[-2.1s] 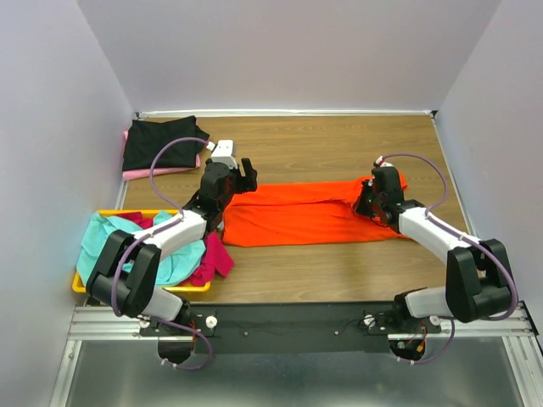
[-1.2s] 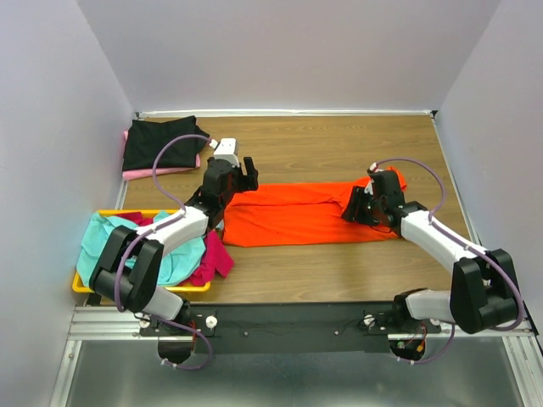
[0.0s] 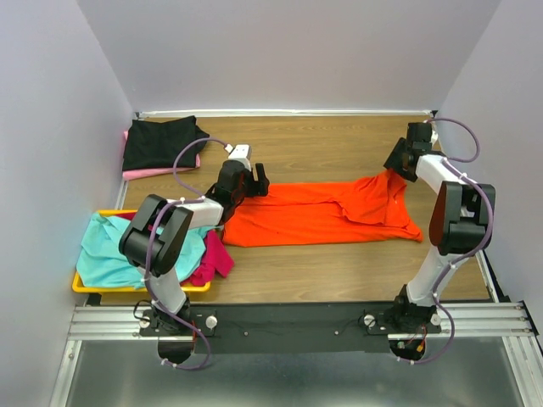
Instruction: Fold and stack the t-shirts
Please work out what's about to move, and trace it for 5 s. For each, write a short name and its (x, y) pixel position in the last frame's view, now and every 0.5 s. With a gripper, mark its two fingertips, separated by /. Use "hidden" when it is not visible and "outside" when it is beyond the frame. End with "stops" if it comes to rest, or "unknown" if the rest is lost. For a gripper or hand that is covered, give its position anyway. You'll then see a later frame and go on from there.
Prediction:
orange t-shirt: (322, 212) (322, 212) (322, 212) (324, 212) (328, 209) (335, 202) (341, 196) (342, 195) (339, 193) (336, 191) (334, 195)
robot's left gripper: (248, 181)/(268, 181) (248, 184)/(268, 185) (250, 184)/(266, 185) (249, 187)/(265, 188) (247, 187)/(263, 186) (241, 189)/(260, 188) (254, 190)/(273, 193) (264, 208)/(282, 213) (274, 220)/(291, 225) (280, 231)/(297, 235) (306, 251)/(321, 257)
robot's right gripper: (389, 167)/(404, 176) (387, 169)/(399, 175) (391, 176)/(391, 176) (399, 179)/(399, 179) (403, 186)/(403, 186) (403, 163)/(403, 163) (391, 142)/(405, 151) (381, 164)/(398, 173) (375, 183)/(392, 193) (373, 168)/(389, 178) (363, 151)/(378, 160)

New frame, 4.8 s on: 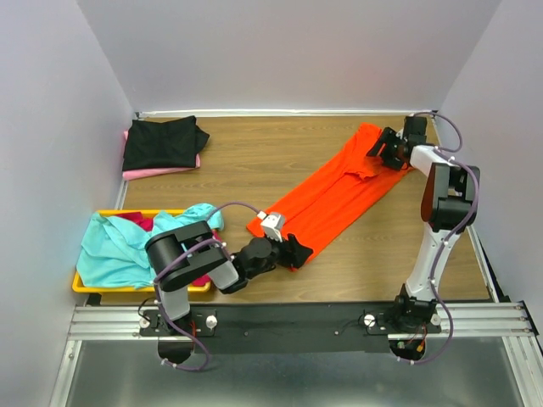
orange t-shirt: (334, 193) (333, 198) (327, 198) stops
robot's left gripper: (297, 245)/(312, 251) (321, 262)/(336, 269) (335, 267)/(349, 276) (334, 245)/(353, 258) (283, 232)/(304, 240) (270, 239)/(290, 245) (268, 250)/(286, 255) (264, 256)/(280, 259) (267, 256)/(280, 259) (274, 261)/(283, 263) (282, 265)/(282, 265)
robot's right gripper: (367, 155)/(382, 165) (347, 144)/(362, 152) (323, 140)/(339, 146) (322, 141)/(340, 147) (330, 175)/(353, 180) (336, 220)/(356, 226) (332, 263)/(352, 268) (342, 276)/(355, 280) (343, 277)/(343, 277) stops

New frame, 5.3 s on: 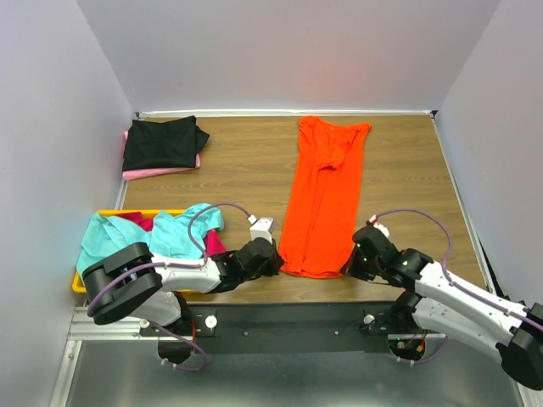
orange t-shirt: (325, 198) (327, 186) (328, 178) (329, 172) stops
robot's left gripper: (283, 261)/(283, 261) (295, 232)/(295, 232) (300, 205)/(300, 205) (301, 180)/(301, 180) (302, 171)/(302, 171) (283, 169)/(301, 171) (276, 195)/(293, 197) (279, 202)/(295, 204) (282, 201)/(297, 203) (283, 201)/(297, 203) (289, 203)/(299, 204)
robot's right gripper: (342, 270)/(342, 270) (349, 246)/(349, 246) (352, 213)/(352, 213) (358, 183)/(358, 183) (357, 176)/(357, 176) (346, 163)/(366, 169) (346, 182)/(367, 188) (352, 202)/(370, 209) (354, 213)/(368, 218) (358, 219)/(361, 220) (358, 218)/(358, 218)

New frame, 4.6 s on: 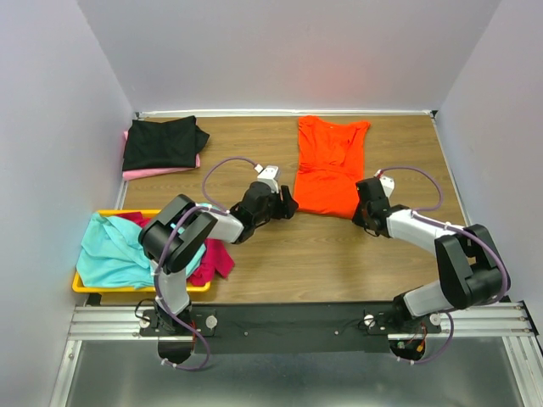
orange t-shirt: (330, 169) (330, 169) (330, 169) (330, 170) (334, 182) (332, 193) (331, 203) (331, 205) (332, 201) (332, 196) (329, 193)
robot's left gripper: (284, 202)/(298, 204) (291, 203)/(299, 204) (297, 205)/(297, 205) (295, 208)/(295, 208) (304, 222)/(304, 222) (314, 230)/(314, 230) (318, 240)/(318, 240) (319, 238)/(319, 238) (312, 216)/(312, 216) (304, 198)/(304, 198) (295, 190)/(295, 190)
robot's right gripper: (358, 218)/(360, 219) (358, 218)/(358, 218) (358, 217)/(358, 217) (362, 213)/(362, 213) (370, 214)/(370, 214) (378, 209)/(378, 209) (385, 200)/(385, 200) (378, 191)/(378, 191) (372, 170)/(372, 170) (359, 154)/(359, 154) (346, 149)/(346, 149)

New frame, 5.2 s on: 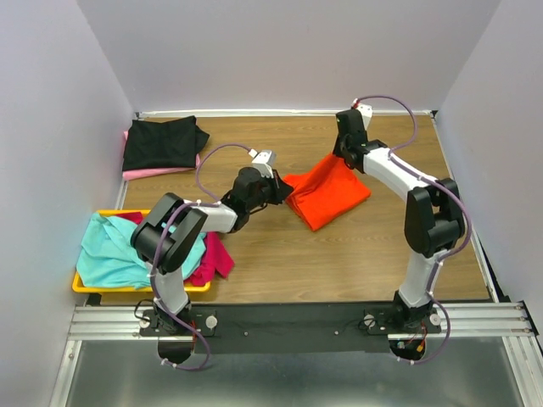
orange t-shirt: (327, 192) (324, 188) (324, 188) (324, 188) (324, 188) (324, 188) (324, 188) (324, 188) (320, 186) (310, 182) (296, 176)
robot's left gripper: (292, 188)/(292, 188) (270, 179)/(288, 180) (267, 175)/(287, 177) (271, 192)/(291, 195) (273, 194)/(292, 196) (276, 197)/(295, 199) (280, 201)/(298, 202) (290, 200)/(308, 201) (303, 200)/(307, 200) (293, 194)/(293, 194) (270, 170)/(270, 170)
robot's right gripper: (343, 148)/(343, 148) (329, 137)/(348, 141) (345, 128)/(369, 134) (352, 152)/(370, 158) (347, 167)/(363, 174) (347, 170)/(361, 177) (340, 179)/(351, 184) (337, 182)/(348, 186) (334, 183)/(345, 187) (333, 181)/(349, 186) (337, 169)/(354, 174)

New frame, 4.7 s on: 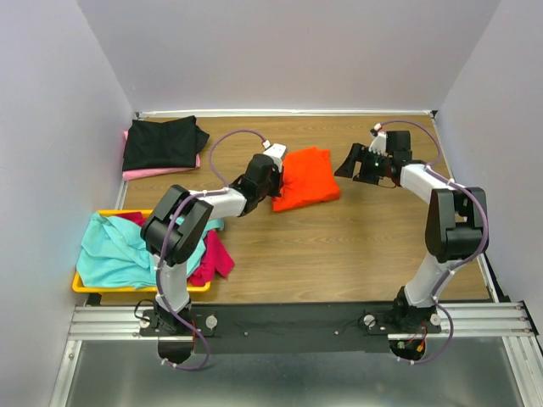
orange t-shirt: (305, 180) (290, 173) (288, 173) (288, 175) (286, 175) (285, 175) (287, 175) (291, 175) (283, 162) (255, 153) (229, 142)
robot's left gripper: (282, 183)/(282, 183) (266, 170)/(266, 170) (267, 185)/(267, 185) (253, 183)/(275, 187) (252, 191)/(272, 193) (254, 188)/(272, 188) (260, 182)/(277, 180) (274, 178)/(274, 178) (263, 156)/(263, 156) (235, 145)/(235, 145) (211, 135)/(211, 135)
robot's right gripper: (335, 174)/(353, 179) (337, 169)/(354, 174) (310, 170)/(327, 171) (291, 168)/(305, 169) (291, 170)/(304, 171) (291, 170)/(305, 171) (291, 171)/(305, 172) (292, 172)/(306, 172) (296, 167)/(310, 167) (299, 166)/(314, 164) (299, 167)/(314, 165)

